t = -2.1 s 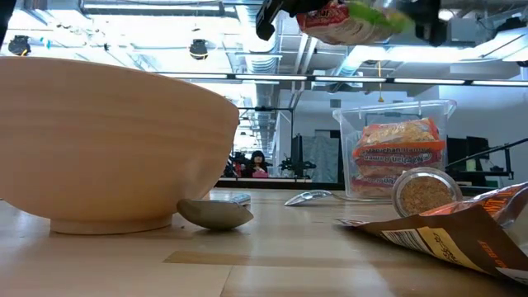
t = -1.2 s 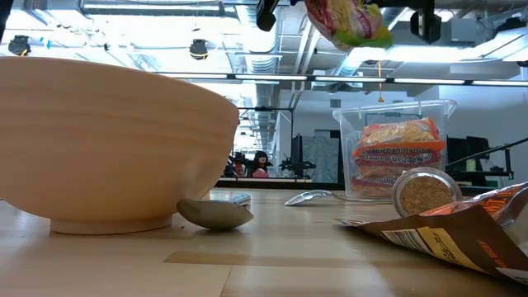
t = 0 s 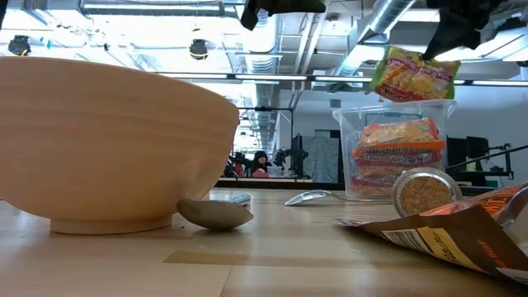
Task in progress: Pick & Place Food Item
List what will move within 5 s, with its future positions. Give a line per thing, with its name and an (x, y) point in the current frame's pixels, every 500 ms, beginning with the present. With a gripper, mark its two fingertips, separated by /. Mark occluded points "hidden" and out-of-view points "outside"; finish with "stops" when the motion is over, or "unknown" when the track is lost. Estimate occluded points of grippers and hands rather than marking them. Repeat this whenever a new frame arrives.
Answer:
green ramen packet: (415, 76) (404, 107) (393, 139) hidden hidden hidden hidden hidden hidden hidden hidden
robot's left gripper: (327, 2)/outside outside outside outside outside outside outside outside outside outside outside
robot's right gripper: (422, 61)/(422, 61) (404, 99)/(404, 99) (398, 121)/(398, 121) (391, 129)/(392, 129) (387, 130)/(391, 127) (388, 133)/(391, 131) (387, 140)/(388, 140) (403, 85)/(403, 85) (467, 41)/(468, 43) outside outside

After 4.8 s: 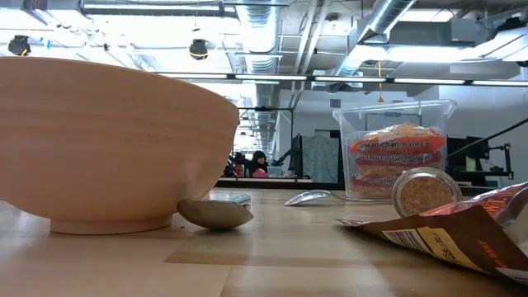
grey-handled metal spoon: hidden hidden hidden hidden hidden (518, 126) (427, 37) (350, 8) (334, 3) (332, 2) (299, 26)
robot's right gripper: outside outside outside outside outside outside (433, 50)/(433, 51) (354, 21)/(354, 22) (327, 10)/(327, 11) (320, 5)/(321, 6) outside/(317, 3)

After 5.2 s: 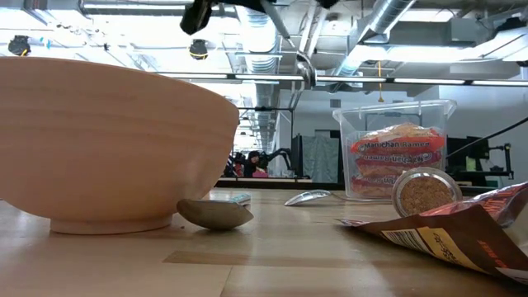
grey-handled metal spoon: (285, 36) (225, 26) (131, 45) (101, 66) hidden hidden hidden hidden hidden hidden hidden
robot's left gripper: (274, 3)/outside outside (129, 11)/(130, 8) (110, 49)/(111, 49) (99, 81)/(100, 81) (89, 111)/(90, 112) (91, 115)/(95, 120) (93, 110)/(100, 114) (138, 76)/(146, 69) outside outside
robot's right gripper: (319, 3)/(325, 9) (353, 9)/(360, 15) (356, 7)/(364, 12) (356, 7)/(363, 12) (353, 6)/(360, 11) (354, 4)/(361, 9) (354, 4)/(361, 9) (354, 4)/(361, 9) (355, 5)/(362, 10) (380, 9)/(387, 13) (396, 4)/(403, 12)

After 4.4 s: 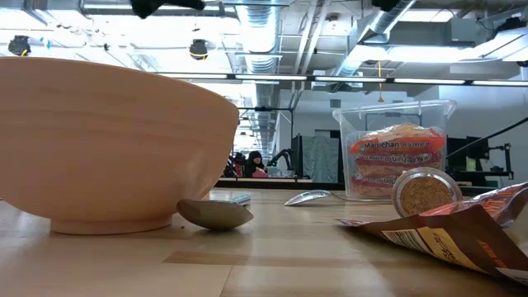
clear spice jar: (427, 196) (427, 196) (427, 196) (427, 196) (427, 196) (437, 195) (453, 195) (470, 195) (472, 192) (442, 131) (403, 46)
brown snack wrapper: (458, 233) (458, 233) (458, 233) (458, 233) (458, 233) (461, 233) (467, 234) (472, 235) stops
robot's left gripper: (208, 1)/outside outside outside outside outside outside outside outside outside outside outside
robot's right gripper: (375, 10)/(382, 14) (397, 7)/(404, 12) (424, 40)/(449, 58) (448, 96)/(507, 116) (410, 152)/(475, 167) (422, 191)/(489, 202) (469, 216)/outside (475, 217)/outside (478, 217)/(519, 220) (467, 168)/(494, 178) outside/(362, 23)

